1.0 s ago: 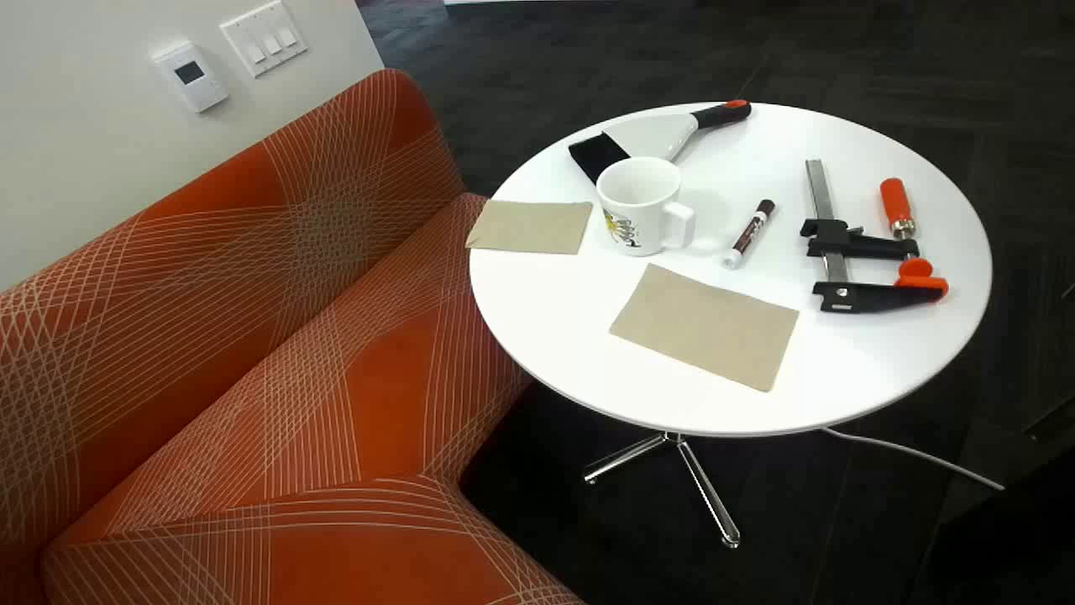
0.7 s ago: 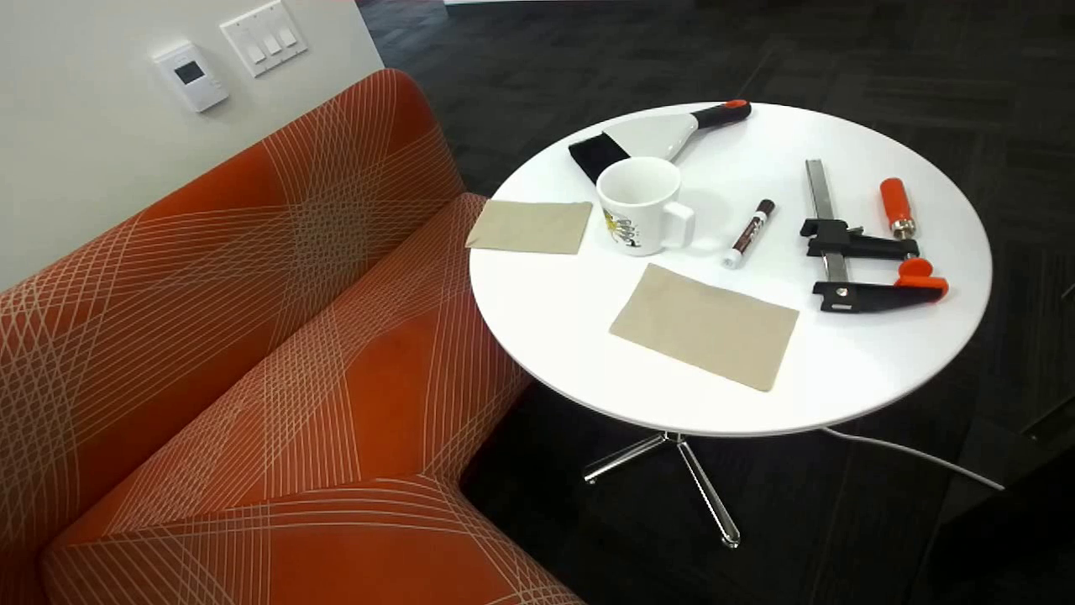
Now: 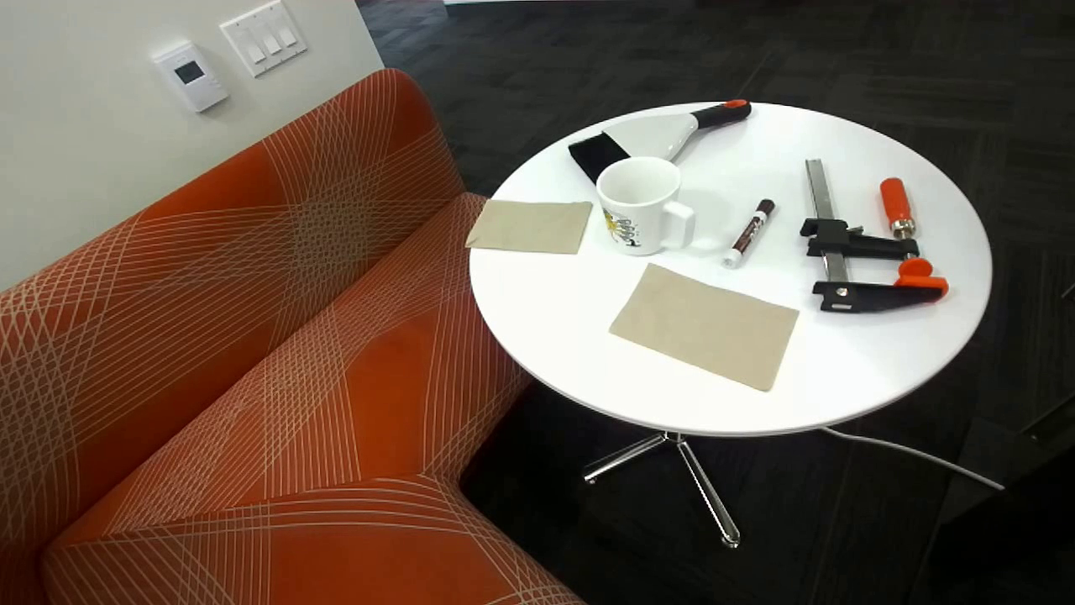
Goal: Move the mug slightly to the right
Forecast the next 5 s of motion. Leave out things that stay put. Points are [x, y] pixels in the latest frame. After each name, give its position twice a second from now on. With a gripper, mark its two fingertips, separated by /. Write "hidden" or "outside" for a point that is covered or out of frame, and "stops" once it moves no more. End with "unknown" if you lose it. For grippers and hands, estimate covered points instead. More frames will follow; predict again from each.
white mug with cartoon print: [642, 207] [642, 207] [642, 207] [642, 207] [642, 207] [642, 207] [642, 207] [642, 207] [641, 206] [638, 202] [654, 177]
gripper: outside outside [756, 6]/[690, 49] [719, 63]/[659, 102] [720, 66]/[660, 105] [710, 106]/[652, 140] [704, 134]/[649, 166] [702, 152]/[648, 180] [686, 172]/[655, 188] [665, 183]/[659, 186] [680, 159]/[673, 162]

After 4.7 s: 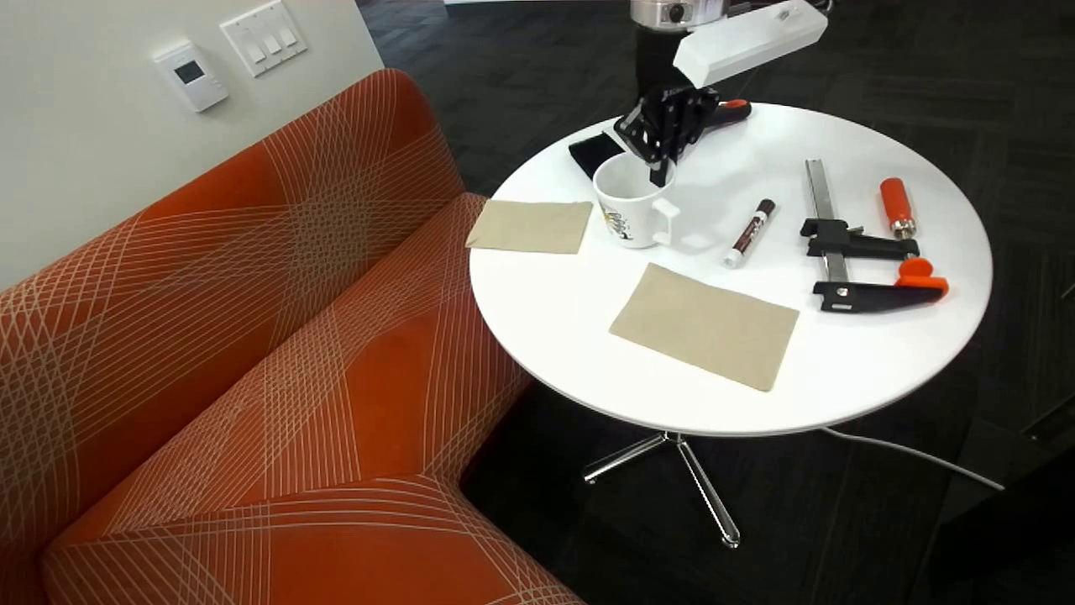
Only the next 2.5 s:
white mug with cartoon print: [637, 200] [670, 158] [695, 138] [709, 139] stops
gripper: [666, 179]/[659, 183] [701, 134]/[694, 136] [735, 118]/[728, 120] [746, 120]/[731, 124] [790, 70]/[731, 87] [823, 18]/[744, 42]

